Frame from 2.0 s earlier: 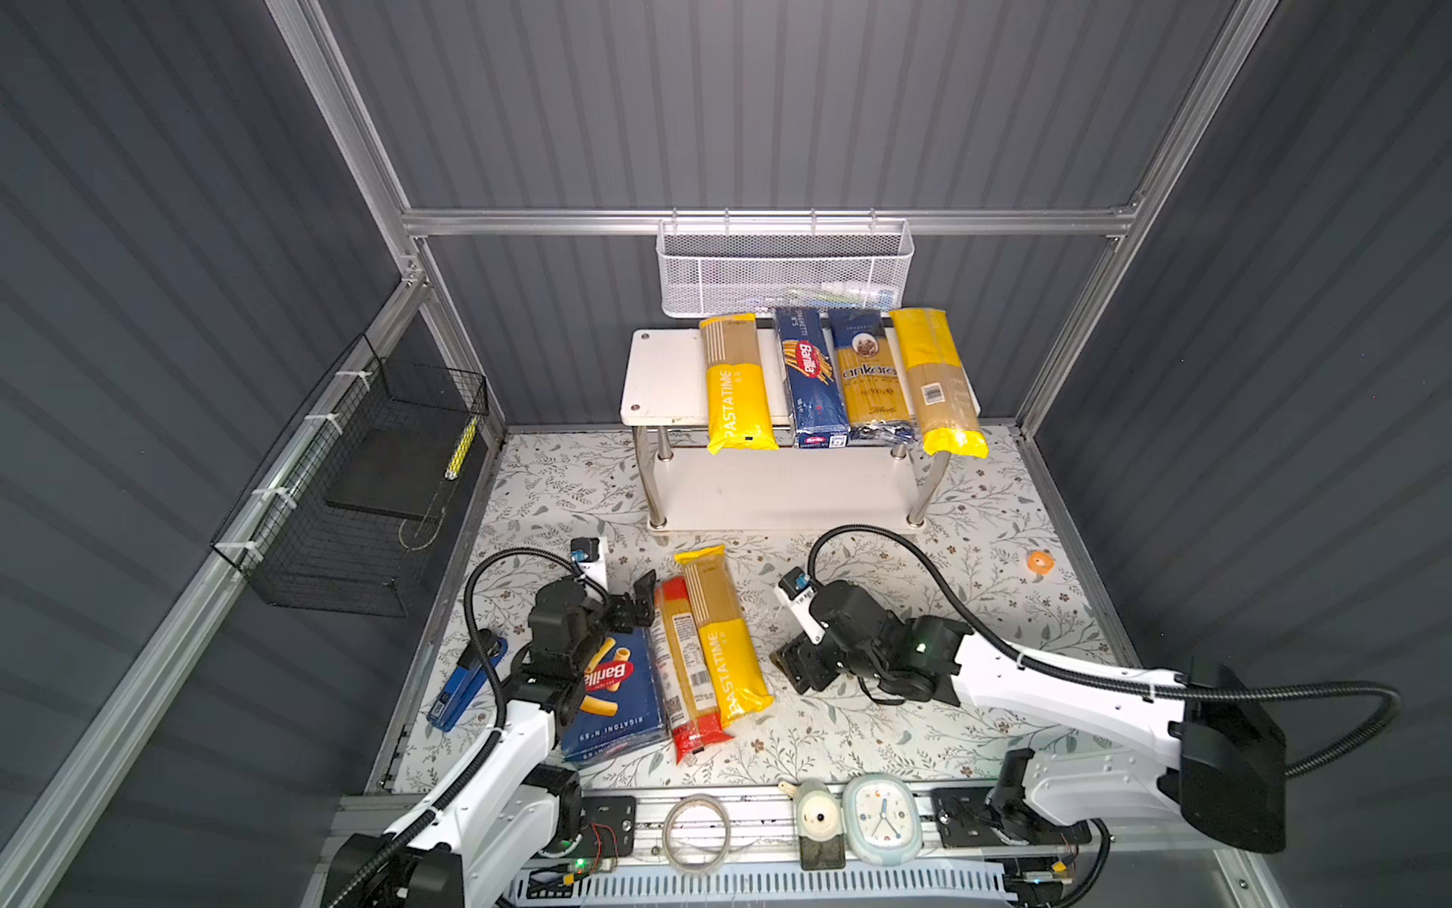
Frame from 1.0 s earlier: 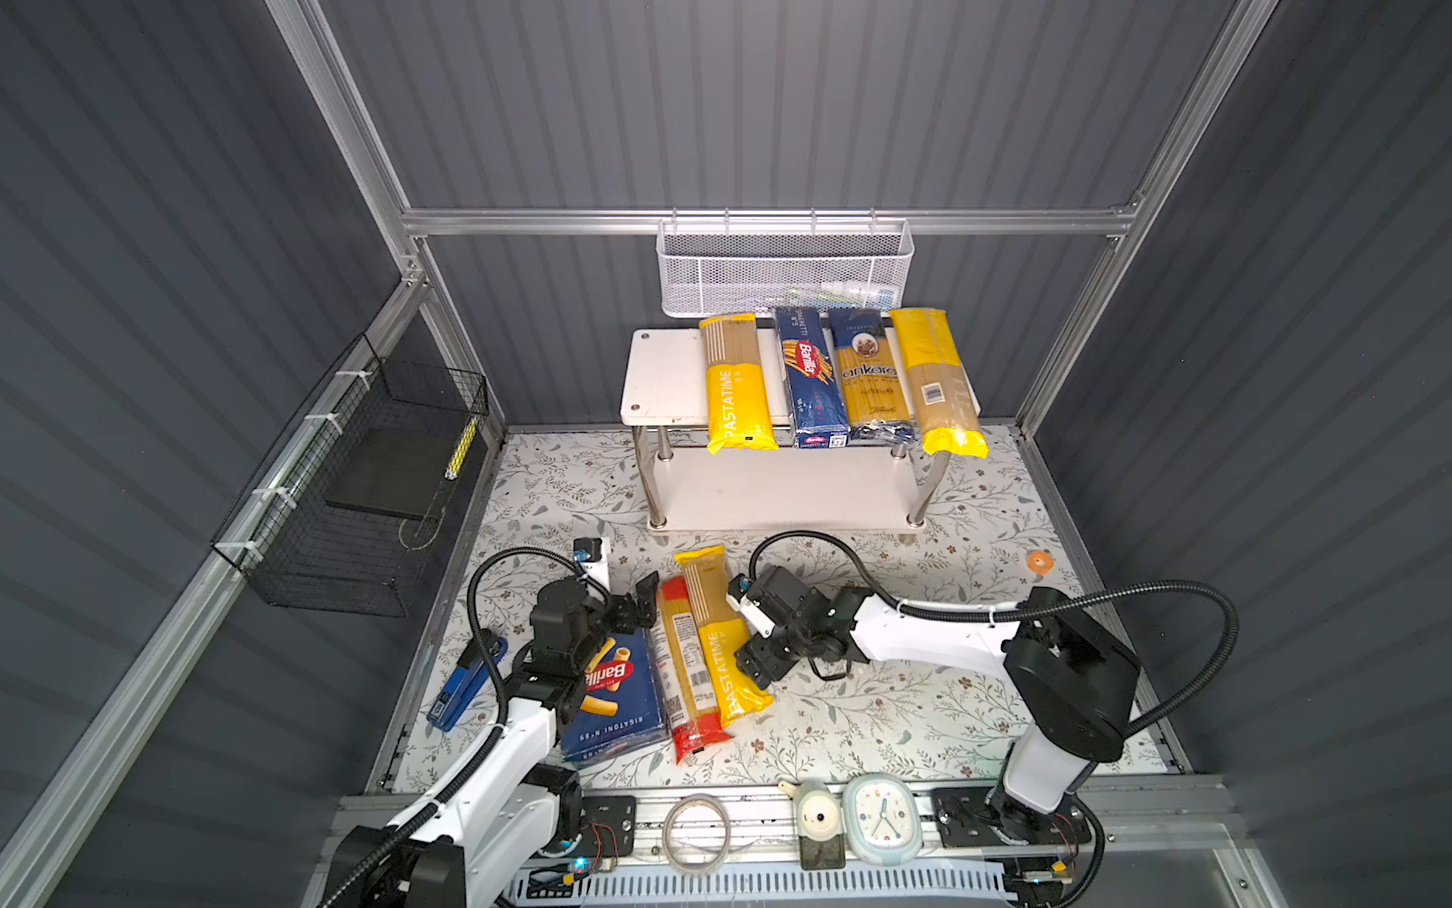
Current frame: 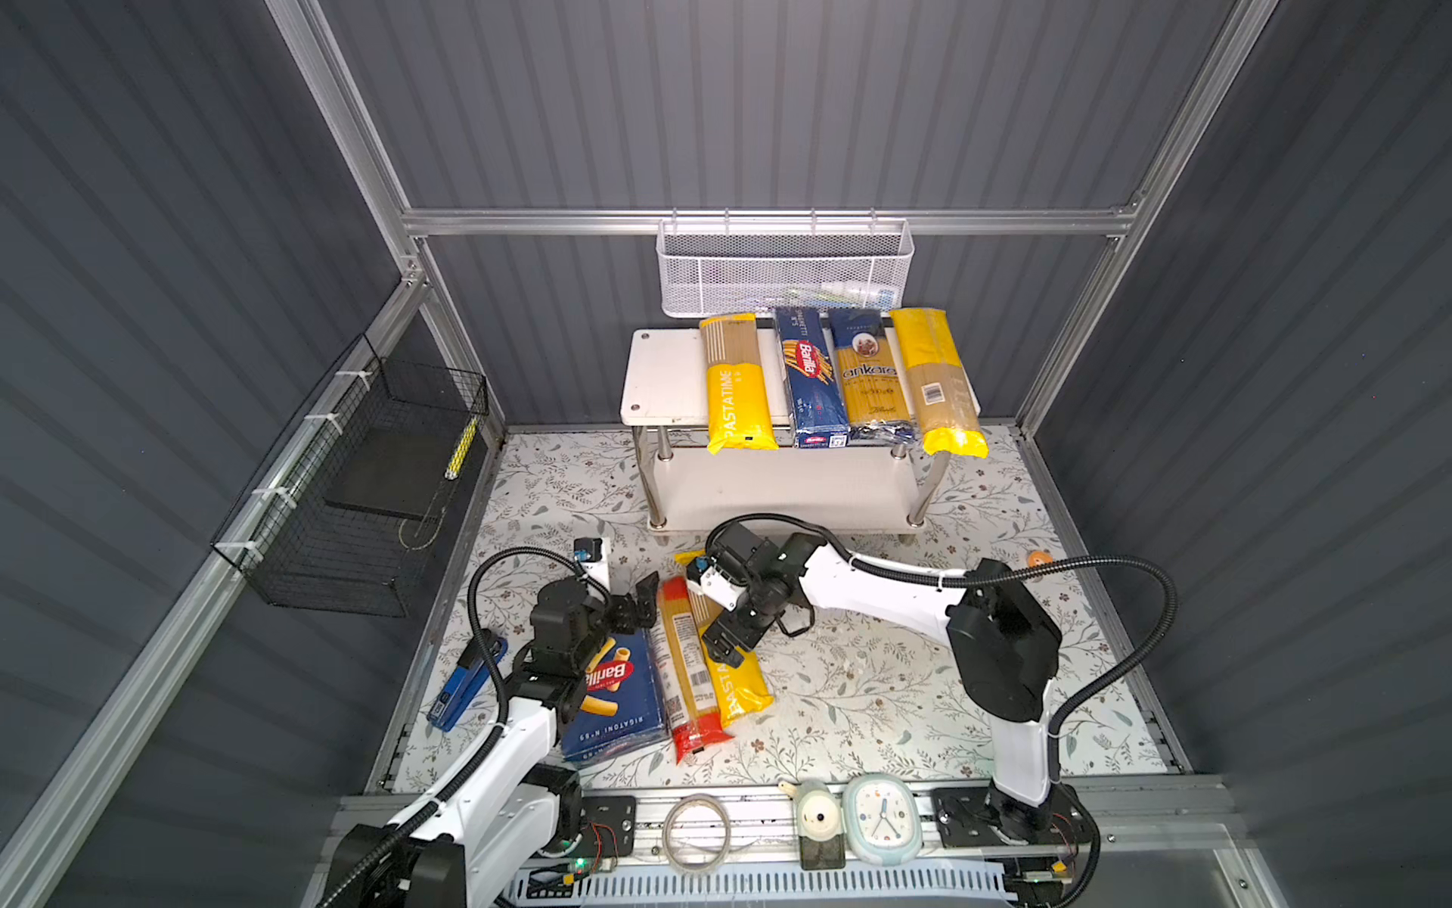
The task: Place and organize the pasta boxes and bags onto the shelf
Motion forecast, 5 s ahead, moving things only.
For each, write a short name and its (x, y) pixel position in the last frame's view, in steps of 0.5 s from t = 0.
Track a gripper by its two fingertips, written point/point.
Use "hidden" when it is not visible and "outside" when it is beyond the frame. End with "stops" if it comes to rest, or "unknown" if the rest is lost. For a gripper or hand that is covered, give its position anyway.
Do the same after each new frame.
yellow spaghetti bag: (724, 633) (726, 633) (728, 633) (746, 637) (751, 638) stops
right gripper: (703, 642)/(735, 665) (709, 644)/(739, 669) (714, 647)/(743, 673) (746, 652)/(771, 681) (753, 668)/(780, 698) (741, 672)/(768, 701) (730, 665)/(757, 694) (737, 657)/(763, 687) (747, 652)/(770, 682) (754, 650)/(775, 679) (766, 653)/(785, 682)

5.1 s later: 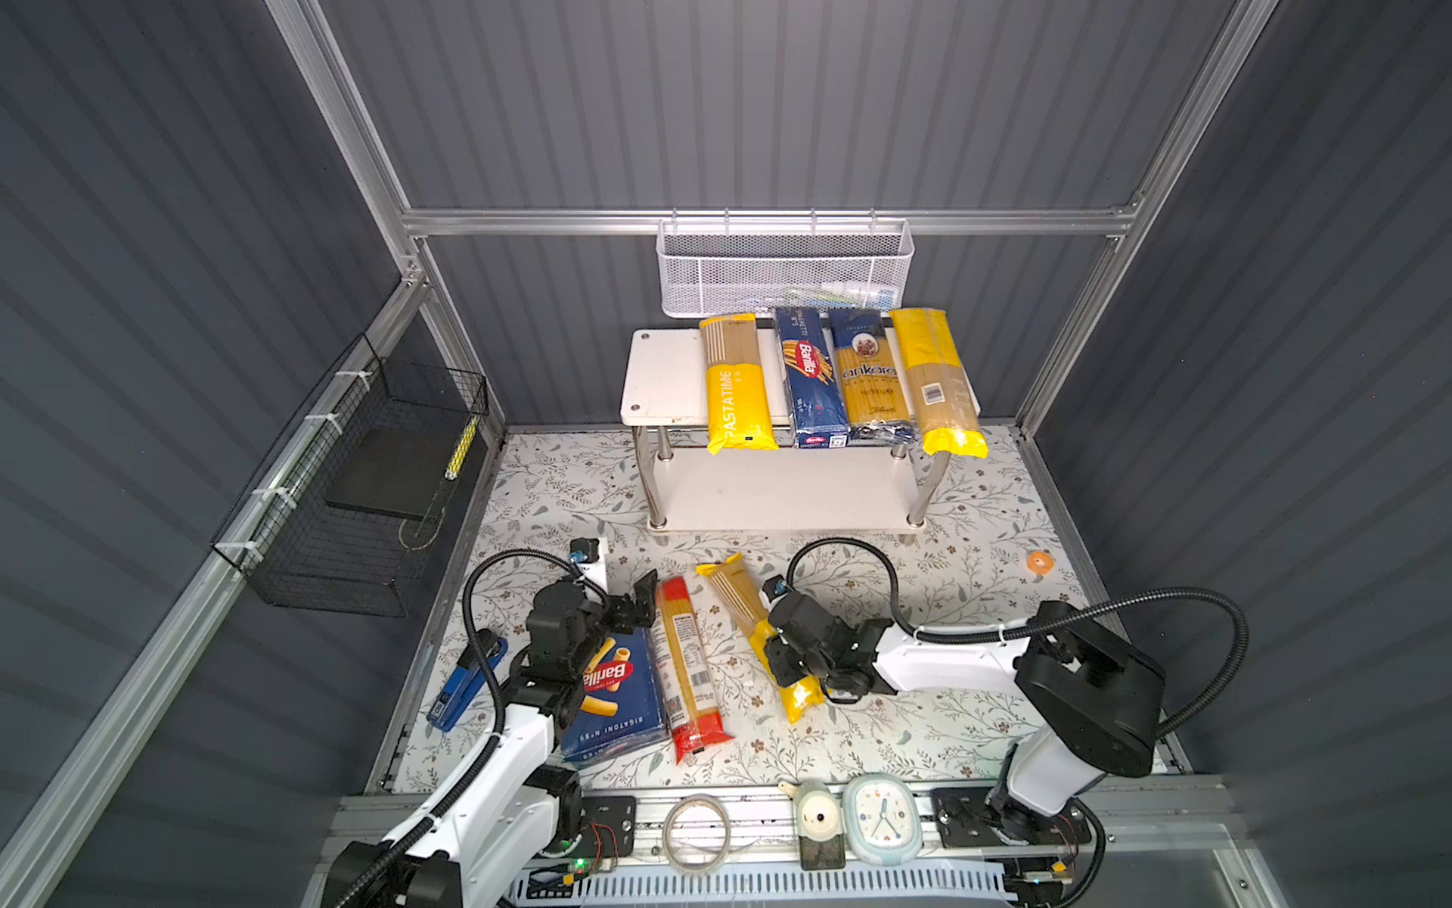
yellow spaghetti bag: (760, 633) (775, 633) (801, 627) (843, 605) (880, 575) (886, 544) (885, 525) (883, 508) (879, 501) (871, 493) (864, 494)
left gripper: (656, 570)/(653, 617) (656, 571)/(653, 619) (660, 575)/(656, 622) (676, 581)/(664, 630) (694, 587)/(672, 639) stops
right gripper: (769, 654)/(787, 683) (784, 654)/(802, 685) (809, 648)/(825, 681) (847, 626)/(861, 660) (880, 595)/(890, 629) (886, 561)/(893, 595) (882, 543)/(890, 576) (876, 529)/(885, 561) (870, 524)/(879, 554) (862, 513)/(871, 540) (869, 515)/(874, 542)

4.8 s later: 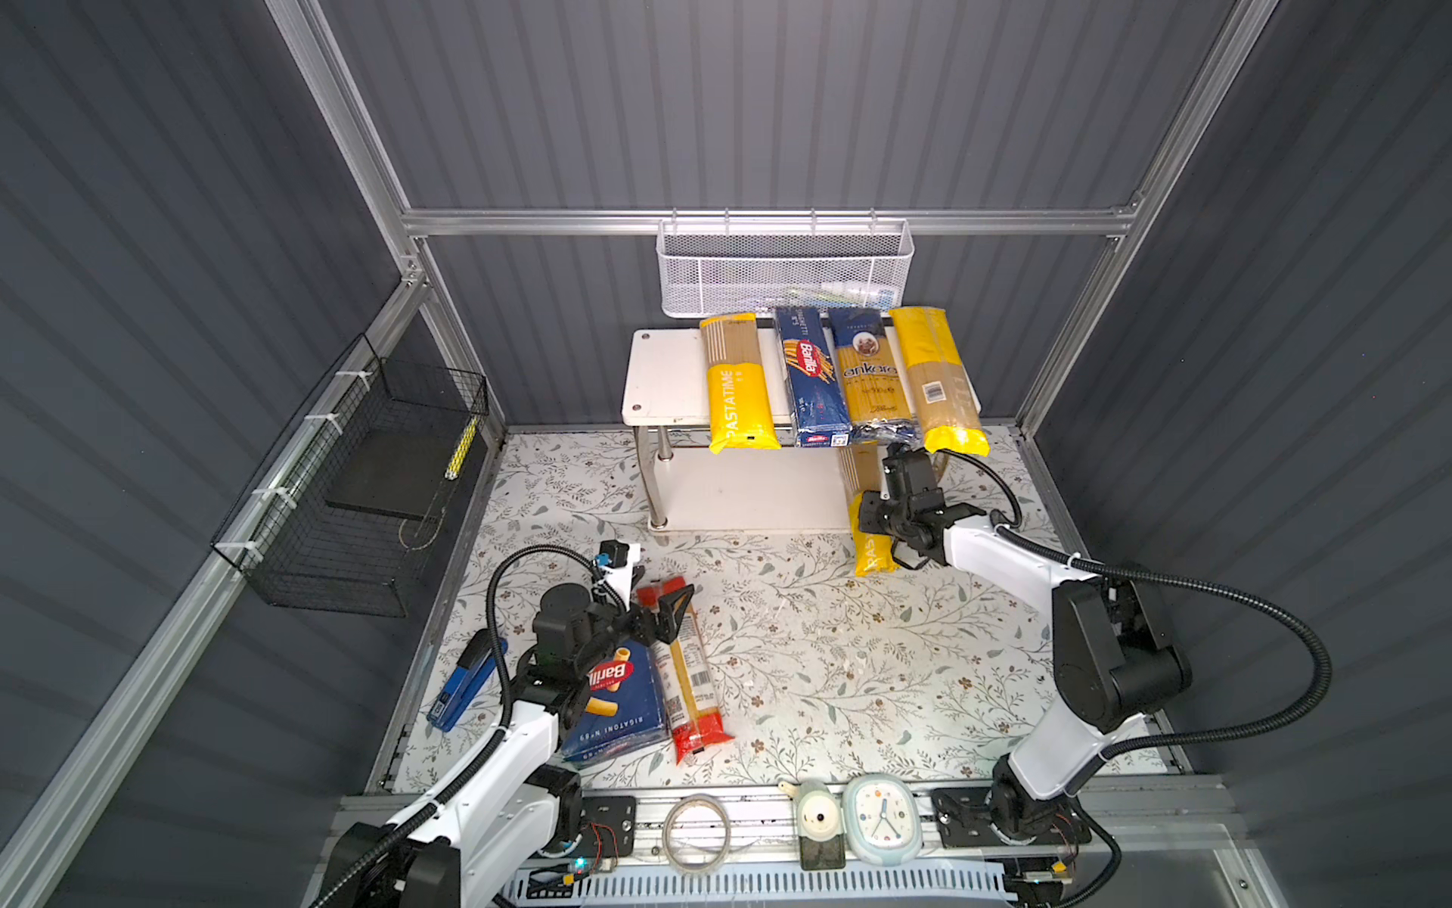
left gripper: (692, 586)/(674, 638) (692, 586)/(674, 638) (690, 585)/(673, 638) (685, 584)/(670, 638) (681, 586)/(668, 637) (678, 585)/(667, 636) (677, 584)/(665, 636) (673, 583)/(662, 635) (656, 575)/(651, 631) stops
right gripper: (862, 506)/(869, 533) (881, 531)/(885, 560) (883, 568)/(892, 600) (863, 595)/(880, 629) (846, 589)/(864, 622) (838, 575)/(856, 606) (841, 556)/(857, 586) (845, 552)/(861, 584) (853, 592)/(877, 628) (793, 675)/(824, 711) (738, 681)/(766, 714)

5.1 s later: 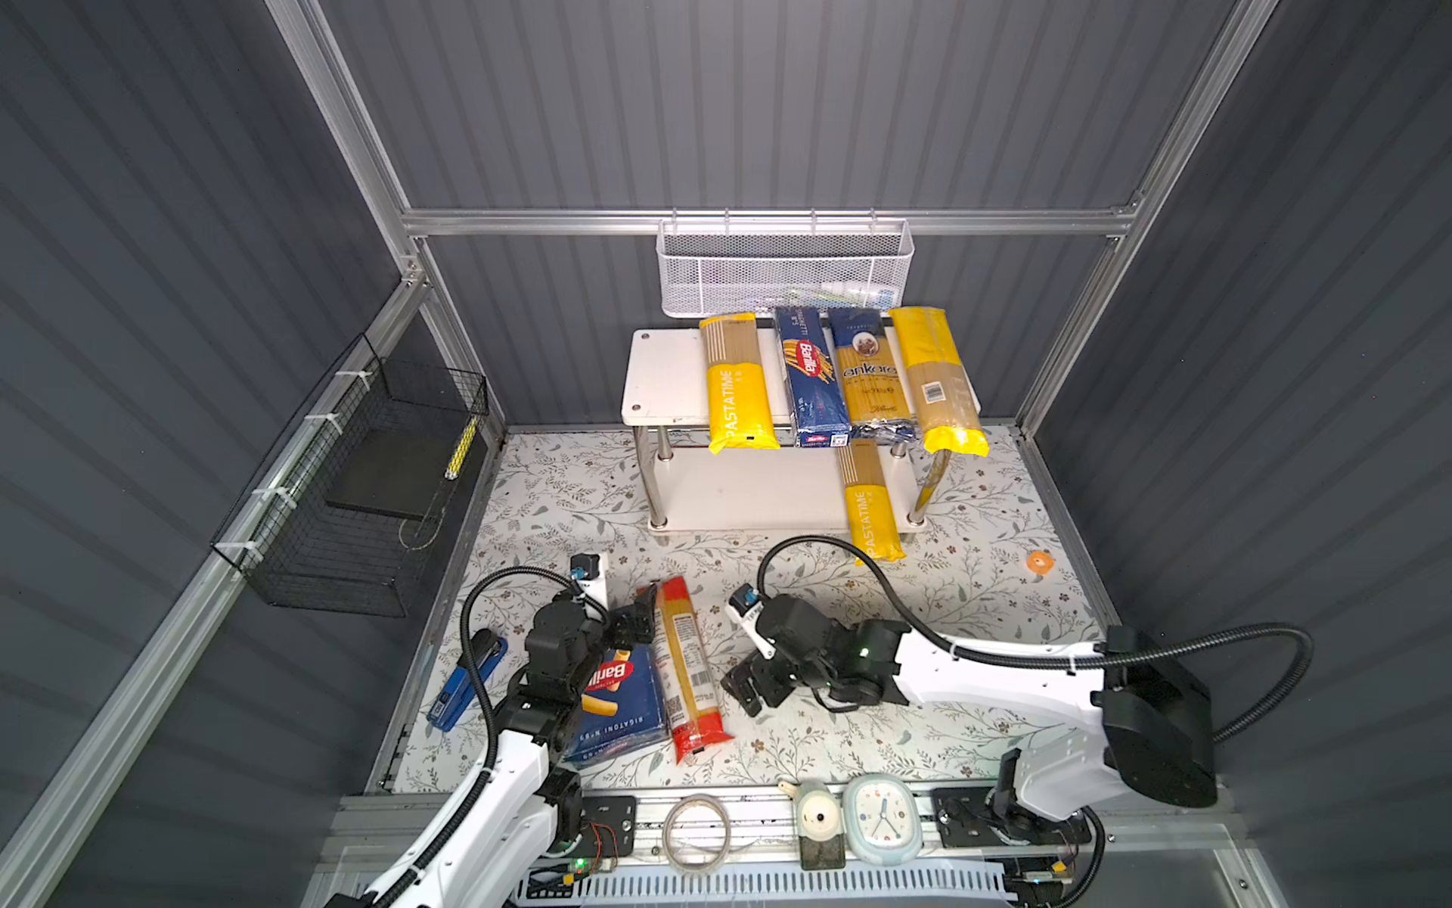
red spaghetti bag: (687, 665) (687, 665) (687, 665) (696, 664) (707, 662) (718, 661) stops
right gripper: (724, 683)/(751, 715) (672, 681)/(699, 713) (667, 688)/(697, 717) (683, 686)/(711, 715) (697, 682)/(726, 712) (711, 679)/(741, 708) (706, 685)/(737, 713) (701, 684)/(733, 711) (704, 679)/(734, 707) (712, 675)/(739, 703) (721, 671)/(745, 700)

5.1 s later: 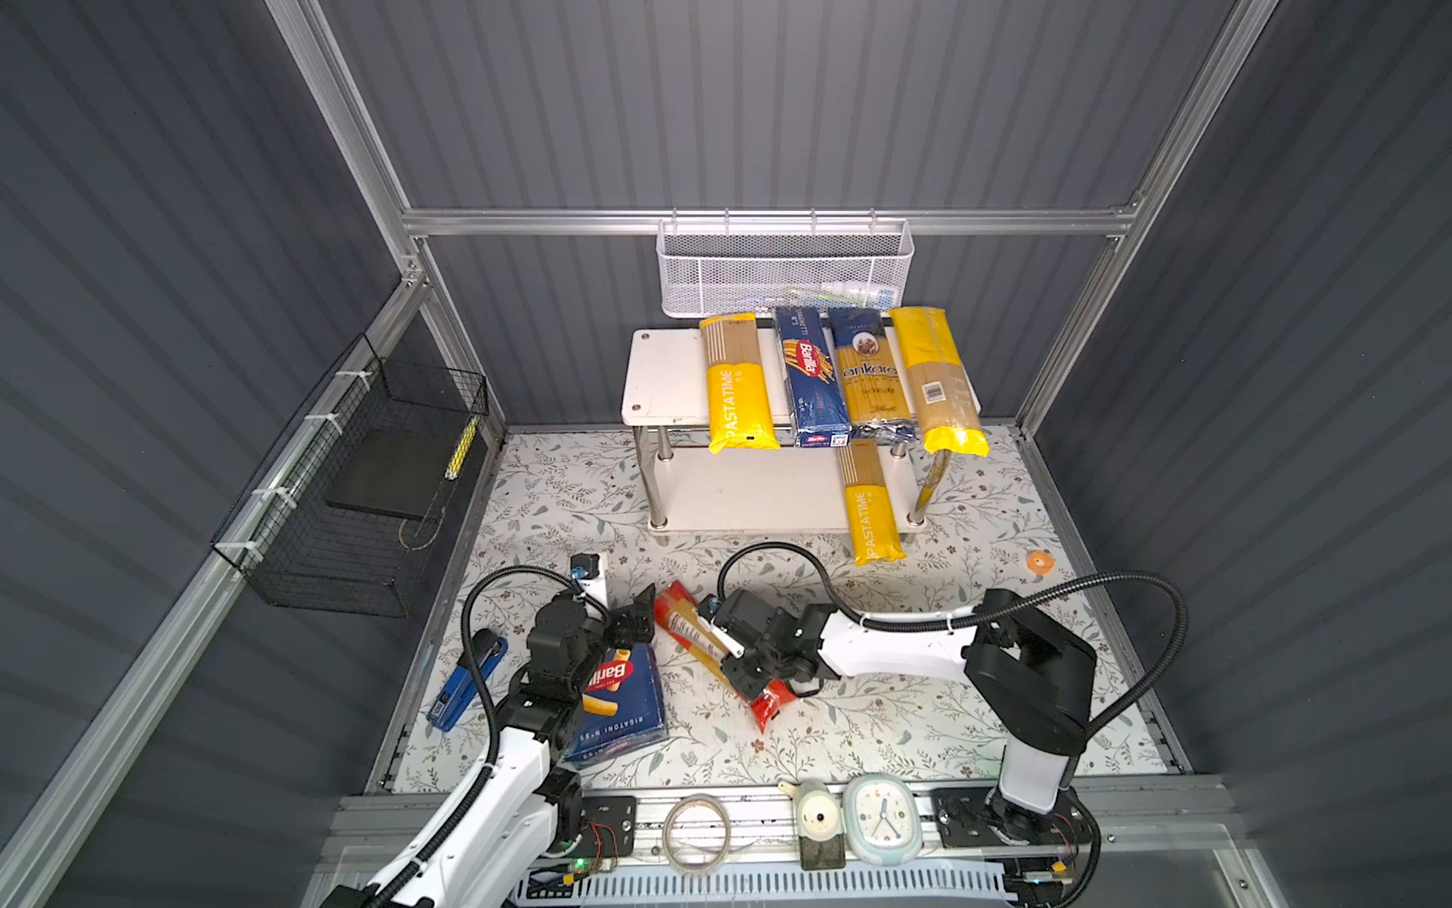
red spaghetti bag: (721, 654) (749, 627) (776, 590) (819, 554) (833, 531) (839, 506) (828, 493) stops
right gripper: (724, 670)/(746, 699) (751, 645)/(771, 674) (776, 613)/(794, 645) (814, 579)/(826, 611) (826, 553)/(836, 584) (833, 529)/(842, 558) (821, 513)/(830, 543) (820, 510)/(829, 539) (819, 508)/(828, 535) (817, 505)/(826, 532) (822, 495)/(831, 526)

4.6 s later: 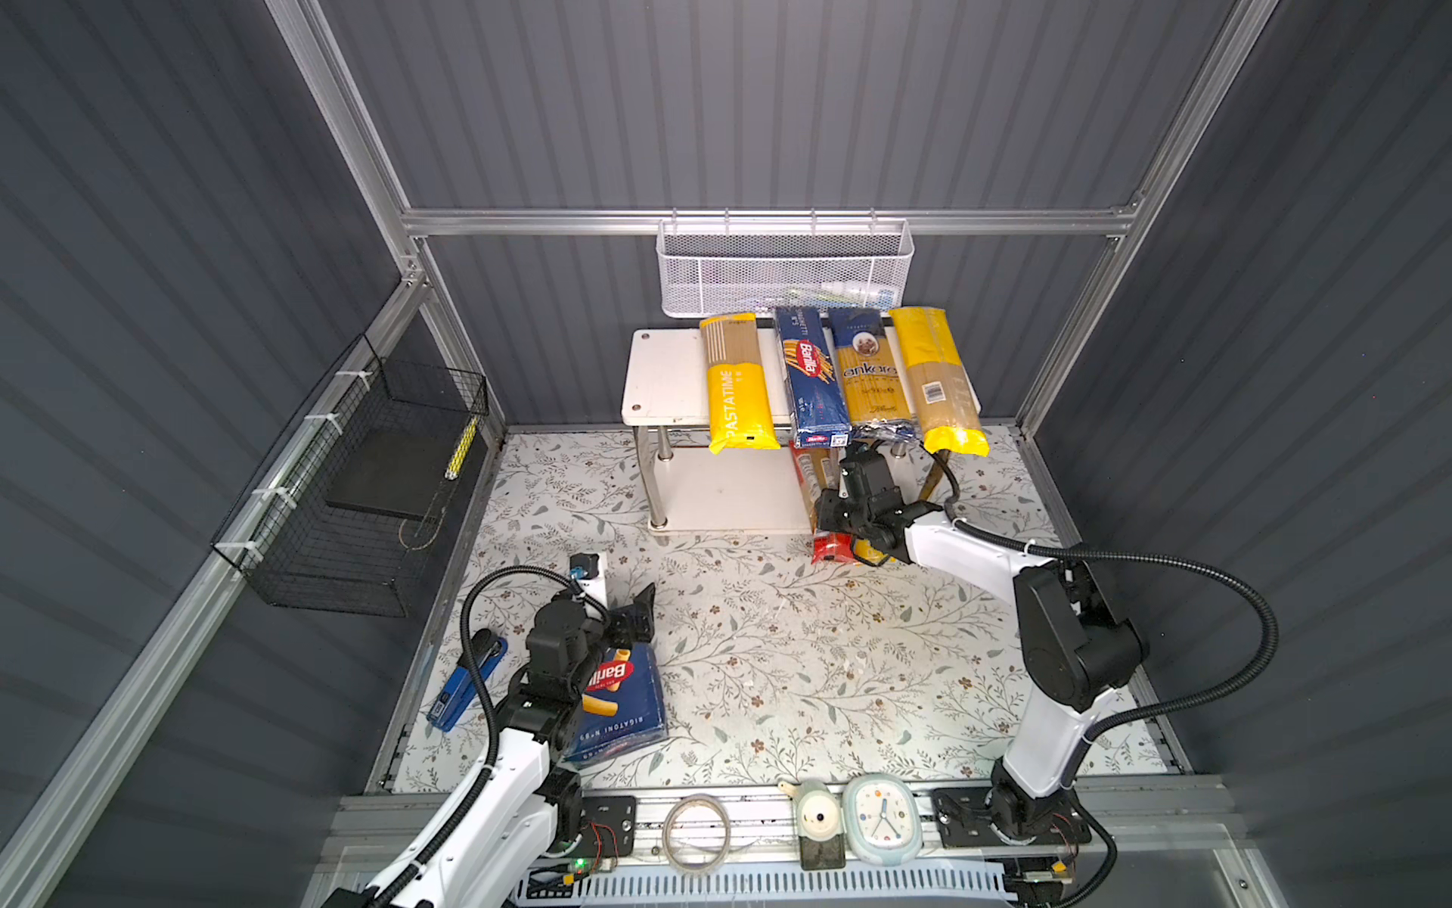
left gripper: (653, 583)/(649, 636) (653, 583)/(649, 636) (653, 583)/(649, 636) (653, 583)/(649, 636) (653, 583)/(649, 636) (653, 583)/(649, 636) (653, 583)/(649, 636) (652, 583)/(649, 636) (637, 582)/(639, 633) (606, 579)/(617, 627) (599, 599)/(613, 645)
right gripper: (817, 504)/(826, 531) (824, 493)/(833, 524) (828, 549)/(843, 584) (810, 578)/(832, 614) (799, 578)/(822, 612) (796, 570)/(819, 604) (790, 559)/(813, 592) (786, 547)/(809, 580) (767, 563)/(795, 596) (724, 606)/(762, 638) (694, 665)/(735, 690)

